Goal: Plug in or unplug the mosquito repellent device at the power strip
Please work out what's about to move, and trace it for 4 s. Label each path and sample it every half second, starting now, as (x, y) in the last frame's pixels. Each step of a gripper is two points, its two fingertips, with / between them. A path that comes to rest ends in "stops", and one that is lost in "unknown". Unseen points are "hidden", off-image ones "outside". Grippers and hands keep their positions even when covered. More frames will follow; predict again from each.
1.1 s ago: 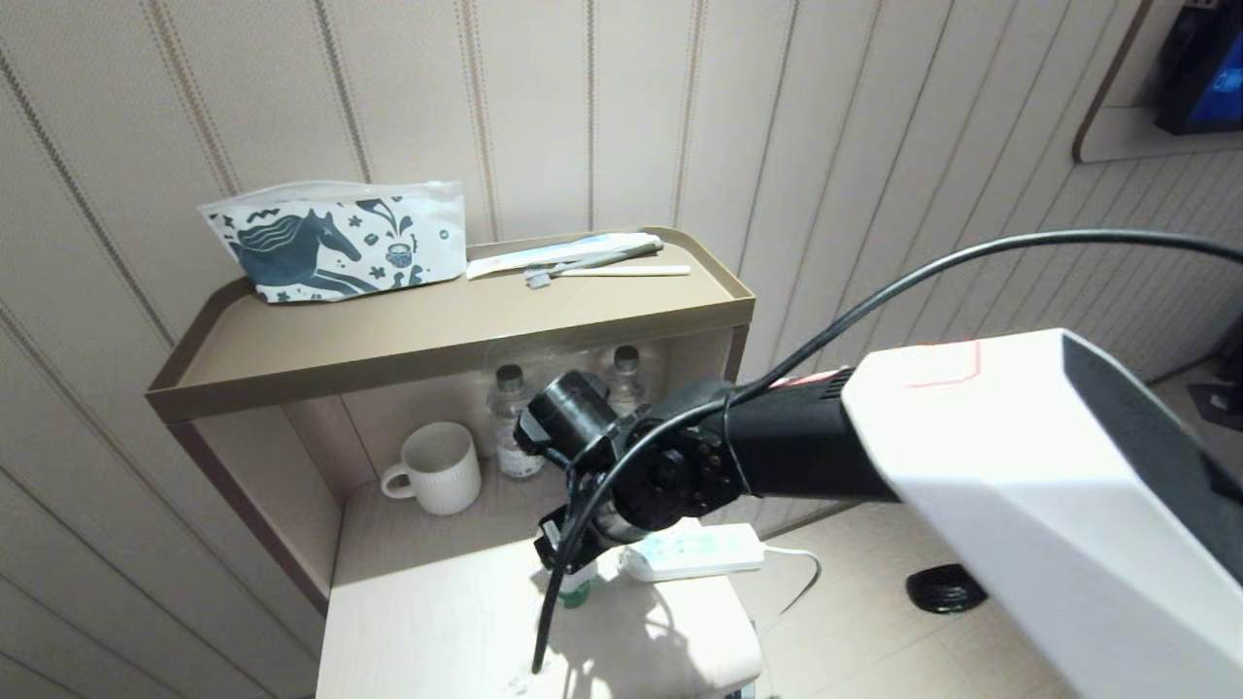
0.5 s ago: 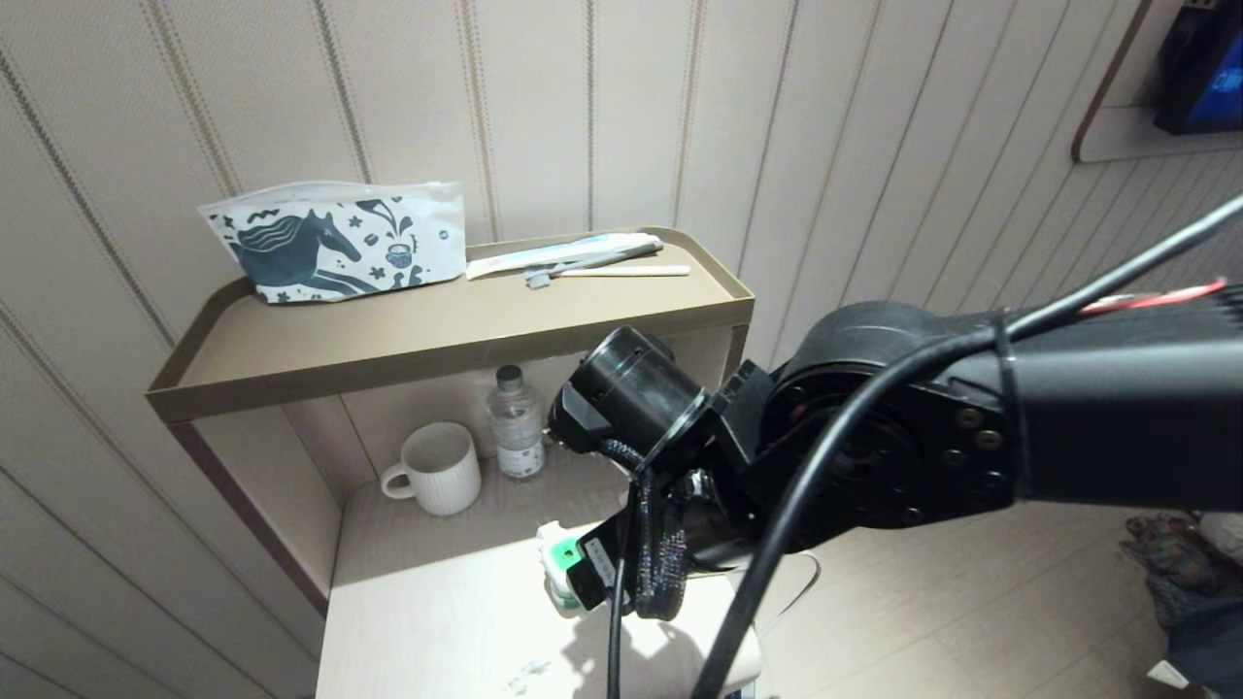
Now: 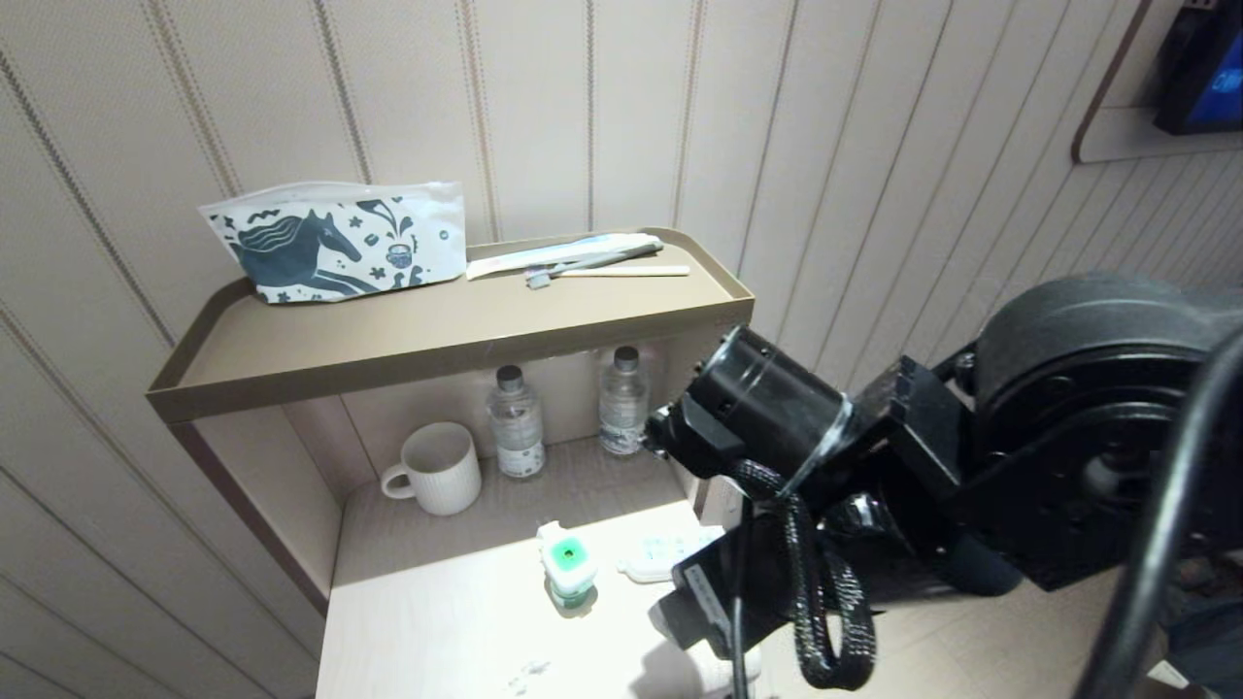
robot's right gripper: (658, 626)/(765, 550) (926, 586)/(1070, 569) (1211, 667)/outside outside outside outside outside outside outside

